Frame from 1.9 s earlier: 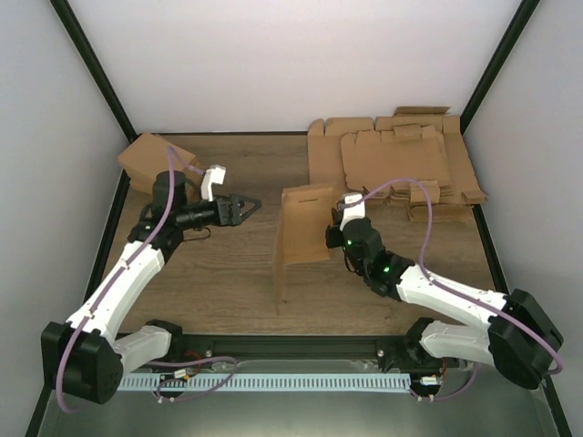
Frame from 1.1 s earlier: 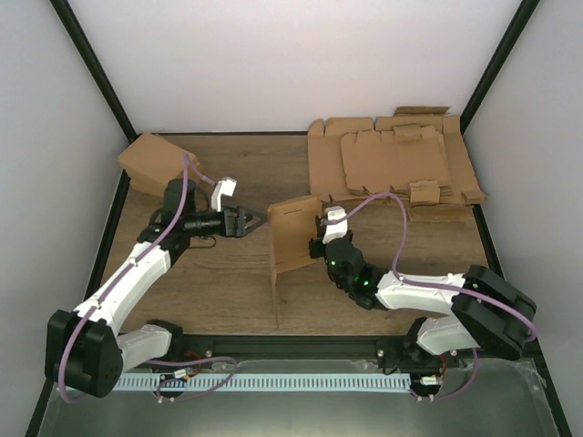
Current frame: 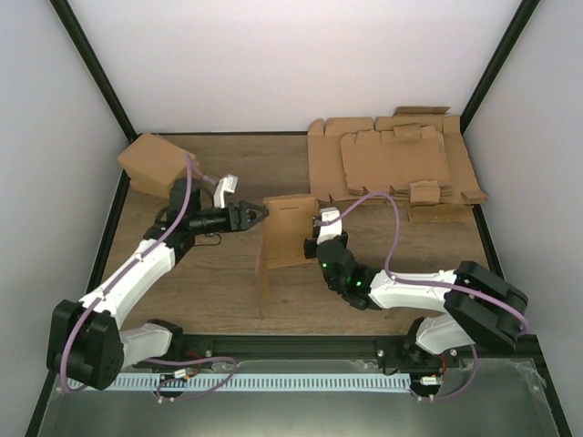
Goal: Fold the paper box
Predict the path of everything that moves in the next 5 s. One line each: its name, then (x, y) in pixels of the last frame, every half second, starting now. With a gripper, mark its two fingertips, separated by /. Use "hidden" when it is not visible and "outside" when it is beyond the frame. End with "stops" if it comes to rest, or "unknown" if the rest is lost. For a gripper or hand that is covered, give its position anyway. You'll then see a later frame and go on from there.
partly folded brown cardboard box: (285, 241) (284, 240) (282, 240) (282, 241) (286, 244) (290, 246) (302, 235) (302, 235) (302, 235) (302, 237) (298, 235)
robot's left gripper: (256, 214)/(268, 212) (250, 214)/(262, 209) (247, 214)/(256, 208) (260, 214)/(266, 211) (261, 215)/(266, 214) (270, 211)/(271, 211) (272, 207)/(273, 207) (255, 207)/(271, 205) (266, 203)/(286, 208) (281, 206)/(285, 208) (276, 205)/(277, 205)
robot's right gripper: (314, 219)/(315, 219) (313, 218)/(313, 218) (312, 217)/(312, 216) (311, 217)/(312, 216) (305, 227)/(322, 222) (333, 203)/(353, 199) (324, 221)/(342, 219) (336, 241)/(352, 246) (335, 241)/(344, 244) (343, 235)/(343, 235) (337, 208)/(351, 210)

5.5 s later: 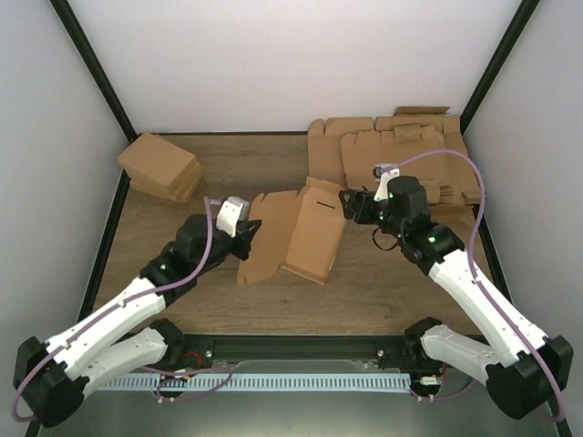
partly folded brown cardboard box: (293, 233) (289, 233) (290, 241) (294, 249) (296, 251) (296, 254) (295, 245) (293, 233) (291, 230) (283, 226) (267, 219)
robot's left gripper: (260, 221)/(260, 221) (250, 228)/(251, 229) (250, 247)/(251, 248) (253, 254)/(254, 254) (255, 256)/(255, 256) (255, 256)/(255, 257) (246, 237)/(264, 252) (262, 194)/(285, 213) (268, 209)/(279, 223) (266, 213)/(266, 213) (246, 203)/(246, 203)
robot's right gripper: (341, 193)/(366, 194) (335, 194)/(358, 192) (331, 223)/(351, 219) (330, 228)/(351, 220) (320, 202)/(341, 188) (307, 223)/(319, 213) (315, 212)/(315, 211) (313, 195)/(314, 195) (308, 193)/(309, 193) (301, 197)/(308, 189) (296, 194)/(314, 178)

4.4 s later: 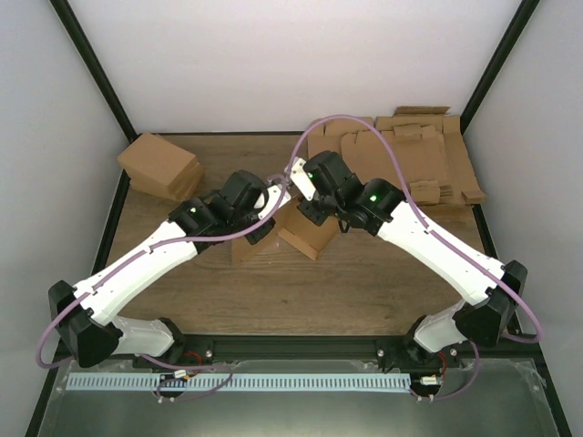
partly folded brown cardboard box: (286, 228) (267, 219) (267, 224) stops
robot's left gripper: (267, 213)/(267, 214) (246, 202)/(247, 203) (248, 212)/(248, 213) (250, 213)/(250, 213) (250, 213)/(251, 213) (250, 213)/(251, 214) (250, 213)/(251, 214) (251, 213)/(252, 214) (252, 216)/(263, 225) (239, 183)/(263, 193) (194, 182)/(223, 174)
robot's right gripper: (302, 197)/(307, 190) (295, 196)/(311, 180) (323, 189)/(344, 182) (319, 218)/(330, 216) (319, 208)/(329, 206) (314, 208)/(324, 207) (314, 201)/(324, 200) (312, 200)/(319, 199) (310, 202)/(316, 201) (308, 205)/(316, 203) (305, 205)/(313, 202)

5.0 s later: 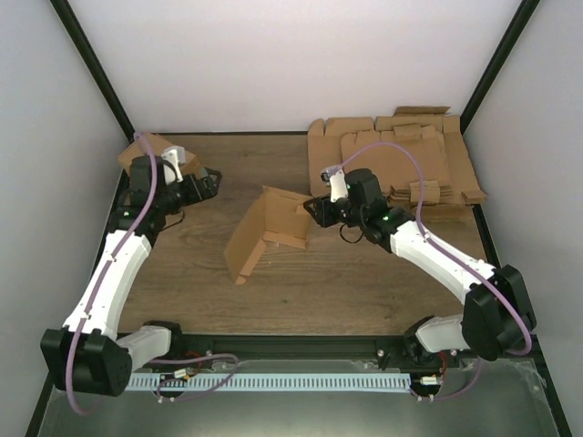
robot's left gripper: (193, 183)/(221, 174) (209, 187)/(226, 181) (238, 197)/(247, 194) (253, 197)/(260, 195) (253, 194)/(264, 193) (257, 195)/(265, 194) (259, 195)/(266, 195) (260, 195)/(268, 195) (262, 196)/(270, 196) (259, 198)/(268, 198) (254, 193)/(265, 194)
robot's right gripper: (305, 205)/(313, 202) (303, 205)/(311, 202) (302, 205)/(310, 202) (302, 206)/(310, 203) (300, 208)/(308, 205) (300, 208)/(307, 205) (299, 207)/(313, 199) (295, 173)/(310, 163) (294, 196)/(302, 193) (286, 213)/(296, 205) (284, 215)/(297, 203)

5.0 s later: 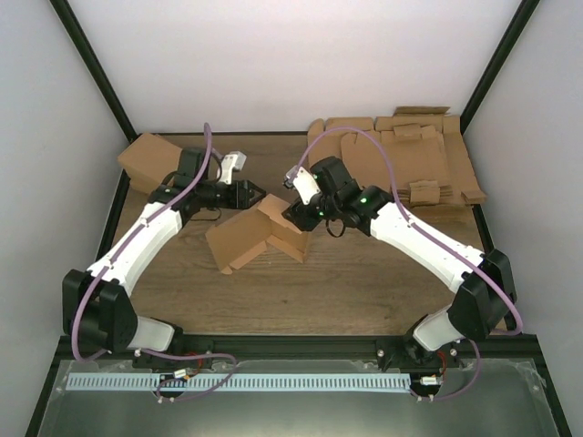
partly folded brown cardboard box: (259, 234) (260, 233) (259, 233) (258, 234) (259, 233) (263, 227) (268, 219) (269, 226) (271, 238) (276, 242) (276, 255)
robot's left gripper: (254, 193)/(265, 194) (232, 198)/(256, 207) (233, 207)/(254, 226) (238, 211)/(244, 216) (244, 209)/(247, 212) (250, 209)/(254, 212) (244, 181)/(266, 197) (217, 184)/(245, 192) (230, 208)/(249, 215) (259, 222)/(264, 225) (265, 220)/(268, 222)
robot's right gripper: (284, 215)/(296, 203) (285, 215)/(298, 201) (283, 216)/(299, 201) (279, 220)/(294, 205) (285, 226)/(299, 212) (286, 222)/(295, 212) (292, 214)/(299, 208) (314, 224)/(321, 222) (312, 248)/(318, 246) (311, 252)/(322, 248) (300, 256)/(320, 246)

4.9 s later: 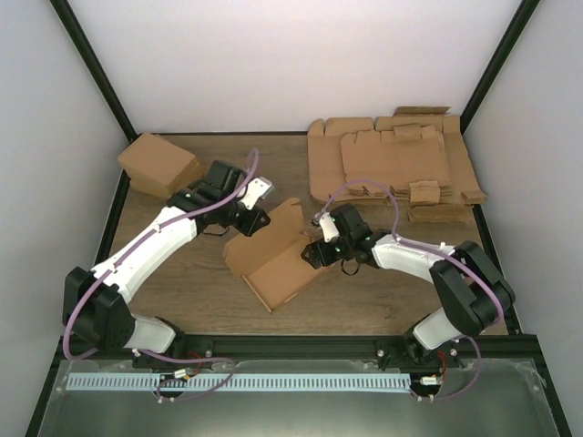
partly folded brown cardboard box: (276, 254) (277, 259) (280, 259) (284, 260) (285, 261) (285, 261) (286, 260) (291, 263) (291, 265) (289, 265) (286, 266)
robot's left gripper: (265, 219)/(268, 221) (263, 220)/(271, 227) (267, 228)/(268, 229) (271, 228)/(271, 228) (274, 231)/(274, 231) (274, 232)/(274, 232) (276, 228)/(277, 228) (280, 231)/(281, 231) stops
robot's right gripper: (301, 256)/(320, 247) (310, 245)/(330, 241) (332, 243)/(345, 246) (325, 252)/(332, 258) (322, 254)/(327, 257) (311, 255)/(320, 254) (311, 252)/(324, 250) (323, 239)/(338, 240) (343, 237)/(353, 241) (337, 253)/(341, 257) (328, 259)/(330, 261)

